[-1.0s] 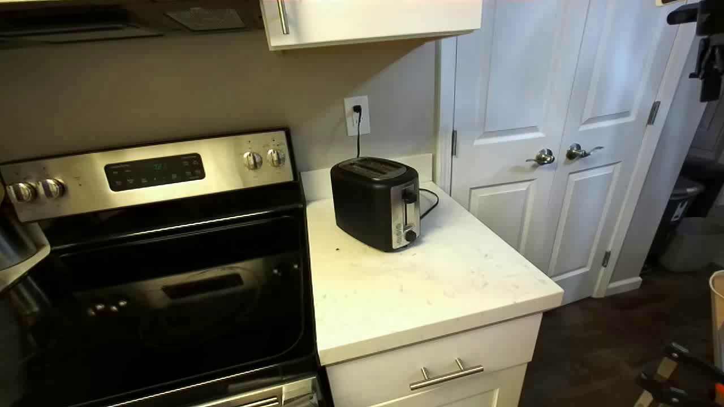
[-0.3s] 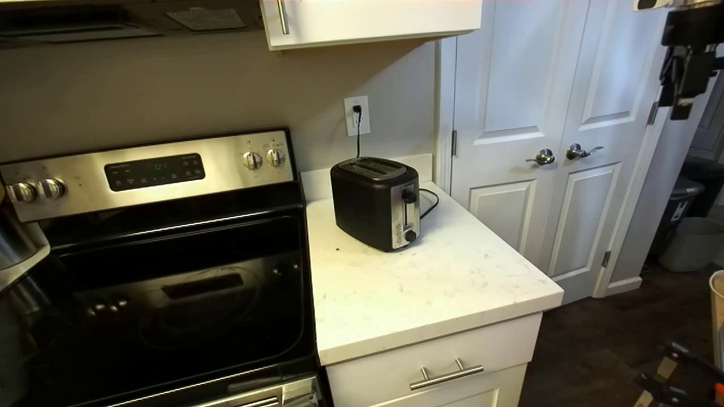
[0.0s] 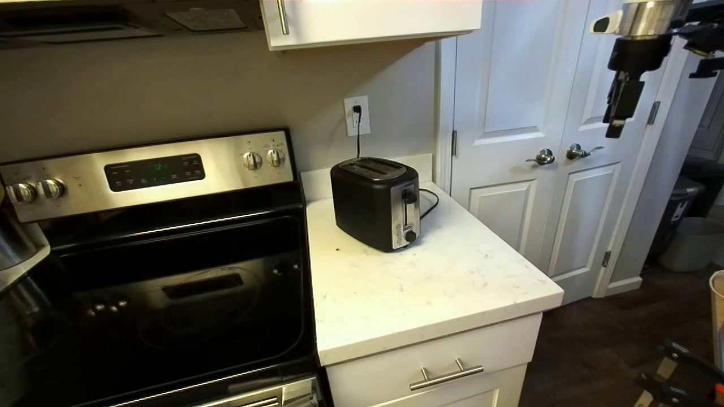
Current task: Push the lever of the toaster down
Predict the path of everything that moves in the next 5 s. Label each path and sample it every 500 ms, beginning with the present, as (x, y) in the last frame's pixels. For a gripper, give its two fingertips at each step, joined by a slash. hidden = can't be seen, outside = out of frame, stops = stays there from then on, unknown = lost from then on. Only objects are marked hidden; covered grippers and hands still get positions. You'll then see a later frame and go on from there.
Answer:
gripper: (611, 123)/(613, 136) (545, 143)/(545, 156) (506, 152)/(503, 167) (469, 163)/(463, 176) (452, 182)/(447, 197) (453, 181)/(448, 197) (445, 186)/(440, 200) (436, 190)/(431, 197) (422, 188)/(421, 188) (414, 192)/(414, 192) (409, 201)/(409, 202)

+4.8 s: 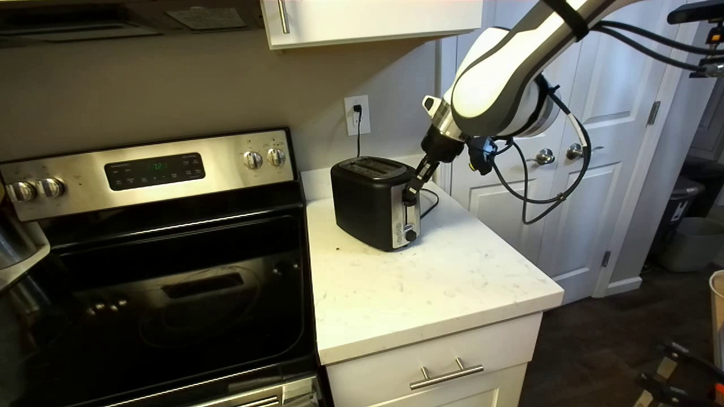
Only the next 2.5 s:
black toaster lever: (409, 198) (409, 209) (408, 224) (407, 224) stops
gripper: (409, 198)/(409, 198) (409, 207)/(409, 207) (408, 220)/(408, 220) (406, 220)/(406, 220) (402, 216)/(402, 216) (396, 220)/(396, 220)

